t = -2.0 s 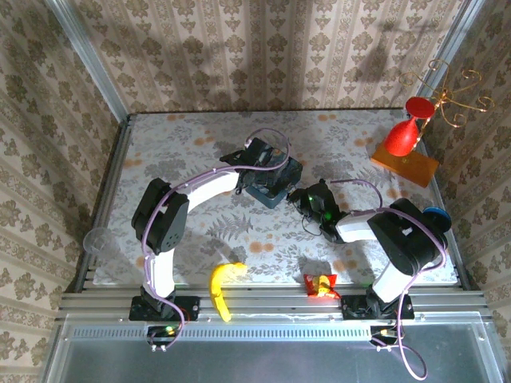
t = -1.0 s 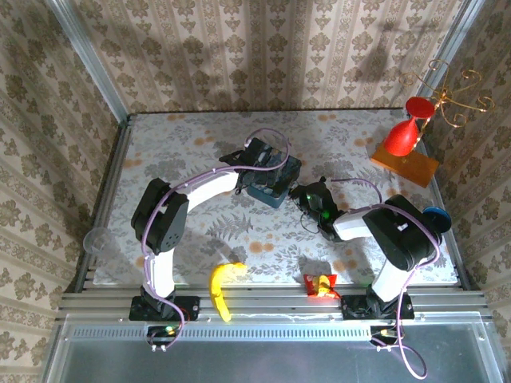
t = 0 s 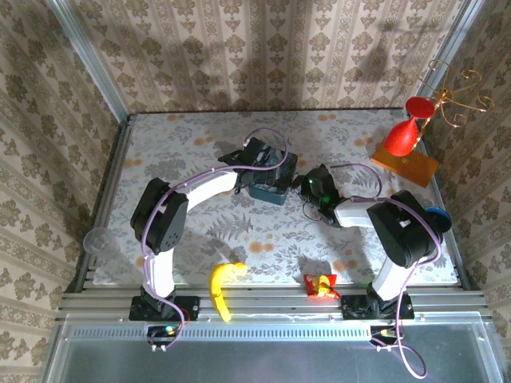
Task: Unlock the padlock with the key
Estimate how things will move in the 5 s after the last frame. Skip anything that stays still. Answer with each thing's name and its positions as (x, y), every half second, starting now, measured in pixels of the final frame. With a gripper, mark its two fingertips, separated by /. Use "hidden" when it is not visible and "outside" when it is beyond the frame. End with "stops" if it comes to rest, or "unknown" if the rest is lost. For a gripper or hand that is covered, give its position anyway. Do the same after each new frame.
blue Starry Night tin box: (273, 176) (280, 177) (280, 176) (278, 182) (277, 188) (276, 191) stops
small black padlock with key: (294, 184) (302, 181) (301, 179) (300, 188) (299, 198) (298, 200) (302, 192) (312, 195) (328, 205) (328, 208) (329, 209)
robot's left gripper: (240, 172)/(267, 175) (241, 171)/(268, 174) (231, 171)/(258, 173) (229, 170)/(256, 173) (260, 159)/(287, 168) (271, 168)/(294, 178) (274, 169)/(294, 178) (264, 170)/(289, 180) (246, 166)/(275, 173) (219, 194)/(248, 197) (213, 220)/(241, 222)
robot's right gripper: (297, 181)/(298, 181) (305, 181)/(305, 181) (302, 179)/(303, 180) (303, 185)/(303, 185) (299, 199)/(299, 199) (302, 195)/(302, 196) (302, 185)/(303, 186) (316, 186)/(317, 187) (325, 204)/(325, 205) (324, 200)/(331, 202) (310, 177)/(327, 180)

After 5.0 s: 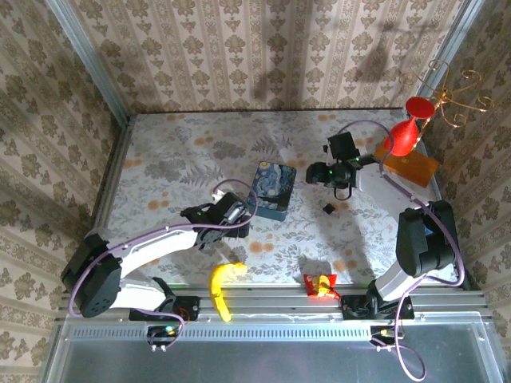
robot's left gripper: (212, 220)/(241, 222) (226, 214)/(254, 217) (224, 210)/(251, 211) (216, 196)/(243, 196) (214, 191)/(241, 190) (163, 185)/(194, 179) (130, 200)/(160, 192) (139, 192)/(168, 189) (147, 184)/(176, 184) (153, 182)/(181, 182) (155, 179)/(182, 179)
robot's right gripper: (311, 178)/(328, 180) (279, 157)/(297, 156) (280, 166)/(292, 166) (290, 181)/(303, 183) (292, 182)/(309, 185) (330, 181)/(361, 185) (353, 189)/(383, 195) (354, 180)/(383, 185) (352, 176)/(381, 180) (350, 175)/(379, 178) (341, 178)/(368, 178)

